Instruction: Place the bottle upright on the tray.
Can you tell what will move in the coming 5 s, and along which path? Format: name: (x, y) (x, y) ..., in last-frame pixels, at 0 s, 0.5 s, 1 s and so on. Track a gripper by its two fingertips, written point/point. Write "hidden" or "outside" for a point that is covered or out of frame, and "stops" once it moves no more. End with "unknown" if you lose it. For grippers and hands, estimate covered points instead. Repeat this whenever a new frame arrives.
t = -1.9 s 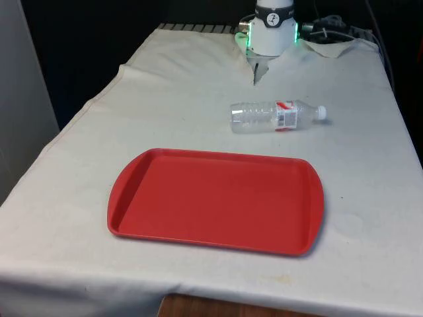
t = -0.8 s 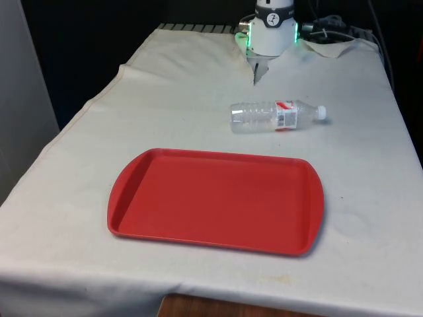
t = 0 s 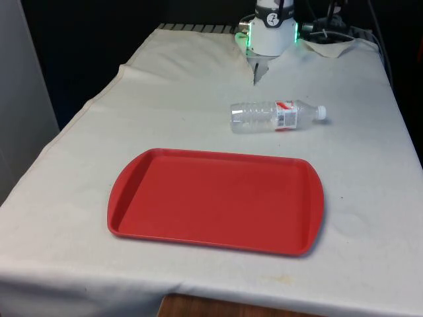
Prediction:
black robot gripper: (280, 18)/(328, 24) (280, 20)/(328, 26) (279, 30)/(325, 36) (278, 40)/(324, 45) (278, 49)/(322, 51) (277, 53)/(320, 54) (274, 57)/(314, 56) (272, 62)/(310, 59) (271, 70)/(308, 65) (271, 78)/(306, 72) (271, 84)/(303, 76)

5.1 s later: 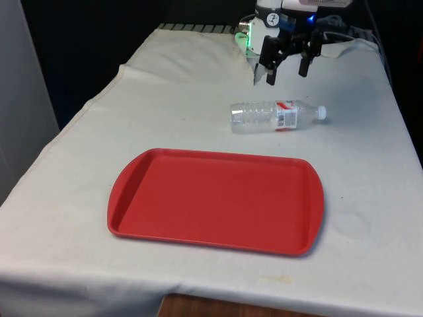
black robot gripper: (270, 84)/(303, 76) (272, 85)/(301, 75) (274, 86)/(300, 75) (276, 87)/(298, 74) (278, 87)/(297, 73) (280, 88)/(295, 73) (282, 90)/(292, 74) (285, 91)/(291, 74) (288, 91)/(289, 73) (291, 91)/(288, 73) (293, 91)/(286, 73)

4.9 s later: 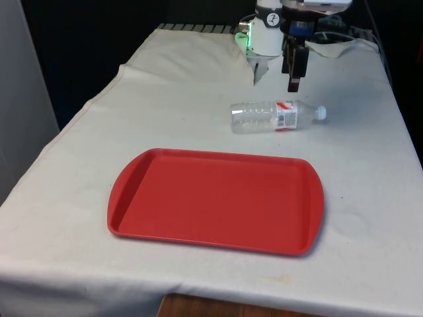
black robot gripper: (293, 91)/(286, 73) (296, 91)/(286, 73) (298, 91)/(286, 73) (298, 91)/(286, 73) (295, 93)/(284, 74) (292, 94)/(281, 75) (289, 94)/(278, 74) (287, 94)/(276, 74) (284, 94)/(273, 74) stops

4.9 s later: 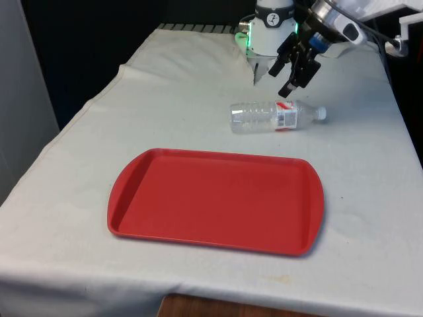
black robot gripper: (282, 95)/(272, 75) (284, 96)/(275, 75) (291, 98)/(280, 78) (297, 103)/(286, 85) (299, 111)/(287, 94) (299, 116)/(286, 98) (298, 118)/(285, 100) (295, 121)/(283, 102) (289, 122)/(280, 104) (282, 121)/(277, 105) (280, 115)/(277, 107)

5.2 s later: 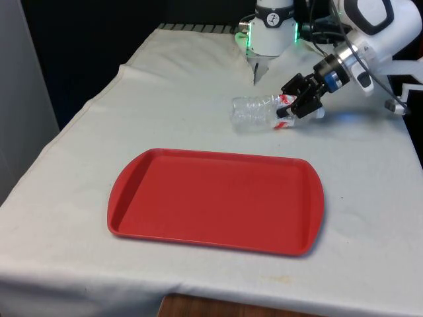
clear plastic bottle: (275, 112) (277, 105) (280, 97) (282, 87) (280, 81) (278, 75) (278, 77) (279, 80) (280, 82) (282, 85) (284, 87)
black robot gripper: (280, 114)/(277, 107) (282, 107)/(279, 100) (284, 100)/(281, 92) (286, 90)/(283, 83) (284, 83)/(281, 76) (282, 78)/(279, 71) (282, 80)/(279, 72) (282, 81)/(279, 74) (283, 83)/(280, 76) (284, 86)/(282, 78) (286, 89)/(283, 81)

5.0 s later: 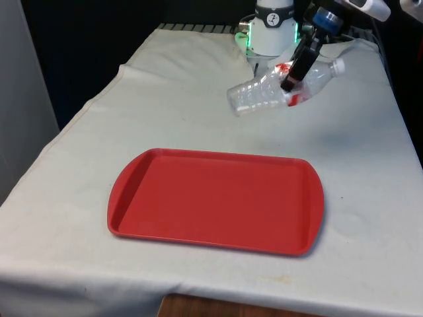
clear plastic bottle: (284, 87) (285, 92) (286, 96) (280, 97) (275, 97) (271, 98) (268, 102) (262, 104) (254, 105) (248, 106) (247, 107)
black robot gripper: (286, 89)/(283, 81) (287, 93)/(284, 85) (287, 98)/(284, 90) (280, 98)/(279, 90) (275, 97)/(274, 89) (270, 99)/(270, 90) (268, 103)/(267, 95) (261, 107)/(262, 97) (252, 107)/(253, 98) (245, 109)/(247, 99) (244, 110)/(245, 101)

